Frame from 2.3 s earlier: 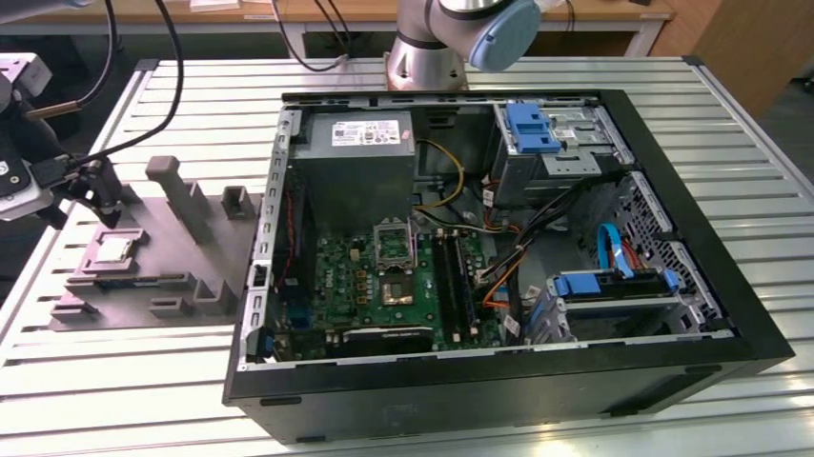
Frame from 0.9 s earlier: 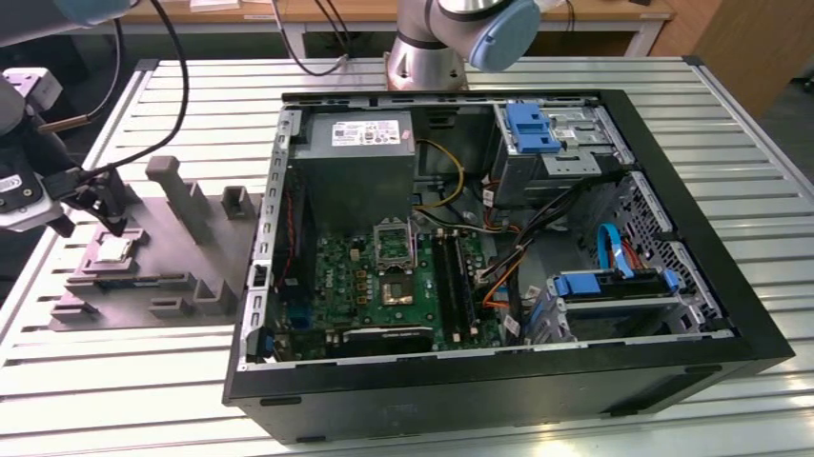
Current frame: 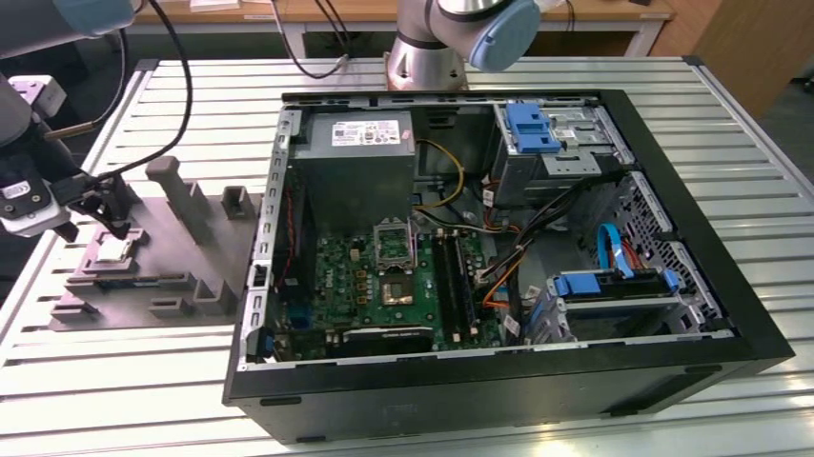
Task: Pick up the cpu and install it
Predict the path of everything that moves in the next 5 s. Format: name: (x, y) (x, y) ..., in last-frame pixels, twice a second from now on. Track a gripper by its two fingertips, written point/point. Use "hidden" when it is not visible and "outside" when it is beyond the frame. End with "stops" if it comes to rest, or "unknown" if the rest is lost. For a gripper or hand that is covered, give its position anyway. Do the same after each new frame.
gripper: (128, 246)/(83, 250) (130, 248)/(85, 251) (131, 249)/(86, 253) (133, 252)/(89, 255) (135, 254)/(91, 257) (136, 255)/(92, 258) (136, 255)/(92, 259) stops

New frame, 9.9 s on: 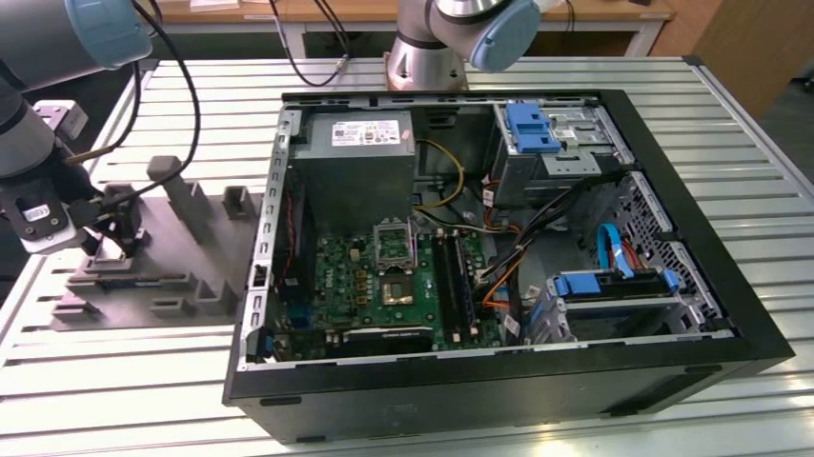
silver square CPU: (113, 249) (113, 249) (112, 249) (112, 249) (112, 249) (111, 248) (109, 246) (107, 243) (105, 241) stops

